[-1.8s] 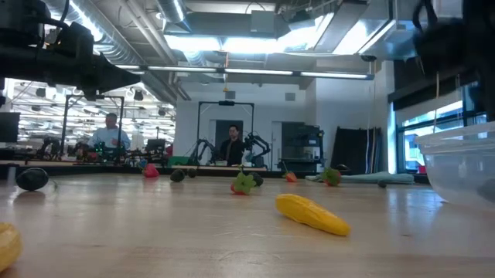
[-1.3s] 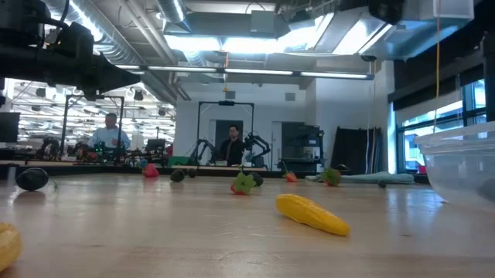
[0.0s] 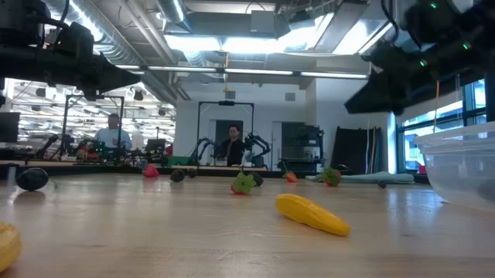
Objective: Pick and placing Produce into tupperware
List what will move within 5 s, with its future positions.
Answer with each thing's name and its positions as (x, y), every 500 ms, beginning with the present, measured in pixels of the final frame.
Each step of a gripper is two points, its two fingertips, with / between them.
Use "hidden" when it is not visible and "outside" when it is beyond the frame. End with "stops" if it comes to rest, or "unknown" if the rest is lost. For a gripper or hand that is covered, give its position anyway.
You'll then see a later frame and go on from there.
robot's right gripper: (344, 106)/(347, 111) (364, 142)/(365, 145) (374, 158)/(375, 158) (377, 161)/(377, 161) (376, 160)/(378, 162) (375, 159)/(379, 163) (374, 162)/(380, 167) (374, 162)/(379, 166) (371, 162)/(379, 166) (373, 175)/(380, 178) (375, 186)/(382, 187)

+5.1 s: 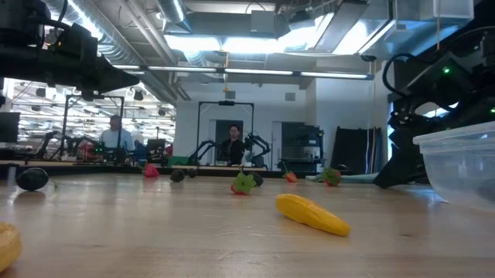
small dark berry: hidden hidden hidden (376, 175) (363, 122) hidden hidden hidden hidden hidden hidden
dark oval fruit: (492, 191) (492, 191) (492, 191) (492, 191) (492, 191) (492, 191) (492, 191) (489, 191) (478, 190) (466, 189) (460, 188)
robot's right gripper: (376, 188)/(384, 190) (383, 194)/(388, 194) (384, 193)/(386, 194) (373, 180)/(375, 181) (348, 123)/(348, 127) (444, 76)/(445, 81) outside outside (460, 74)/(463, 92) outside outside/(298, 11)

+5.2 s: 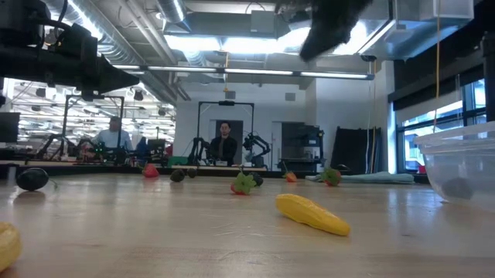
strawberry with green leaves: (331, 178) (331, 178) (331, 178) (331, 178) (331, 178) (331, 178) (332, 178) (336, 178) (339, 170) (341, 158) (342, 145)
robot's right gripper: (300, 58)/(304, 63) (307, 127)/(315, 128) (313, 153)/(321, 153) (310, 154)/(329, 155) (319, 163)/(341, 163) (318, 179)/(344, 181) (316, 180)/(339, 182) (320, 180)/(335, 182) (327, 182)/(338, 183) (339, 192)/(349, 193) (327, 165)/(336, 168)

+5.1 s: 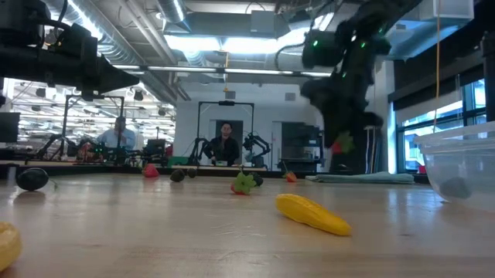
strawberry with green leaves: (343, 143) (407, 79) hidden hidden hidden hidden hidden hidden hidden hidden hidden
robot's right gripper: (326, 149)/(335, 153) (407, 82)/(417, 91) outside outside (462, 113)/(475, 125) (307, 65)/(319, 77) (277, 114)/(289, 120) (279, 154)/(291, 156) (276, 157)/(287, 159) (279, 174)/(289, 174) (281, 176)/(287, 176)

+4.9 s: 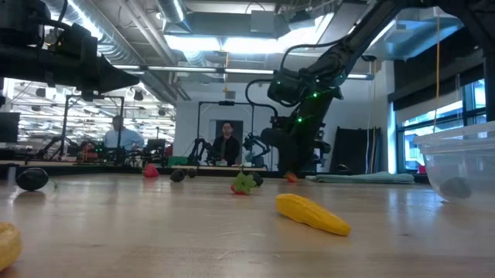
small red-orange fruit: (290, 177) (295, 178) (300, 137) (383, 75) (469, 138) (488, 164) (489, 188) (488, 194) stops
robot's right gripper: (279, 176)/(288, 176) (284, 177)/(284, 177) (286, 148)/(286, 148) (351, 63)/(351, 63) (450, 134)/(450, 134) (473, 164)/(475, 165) (473, 150)/(483, 161) (391, 61)/(404, 85) (275, 43)/(286, 61) (237, 137)/(246, 138) (238, 169)/(248, 166)

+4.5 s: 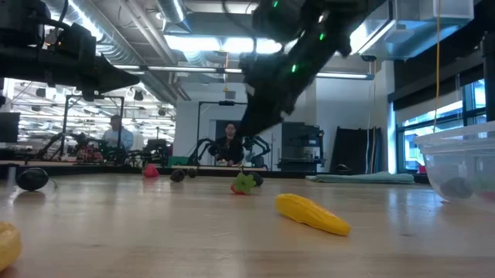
dark round fruit: (254, 179) (254, 179) (255, 179) (255, 179) (256, 179) (299, 137) (357, 82) hidden hidden hidden hidden
robot's right gripper: (237, 137)/(246, 138) (238, 169)/(248, 166) (249, 185)/(258, 182) (249, 191)/(256, 191) (253, 197)/(257, 196) (255, 155)/(258, 157) (378, 79)/(382, 87) outside outside outside (354, 47)/(355, 67)

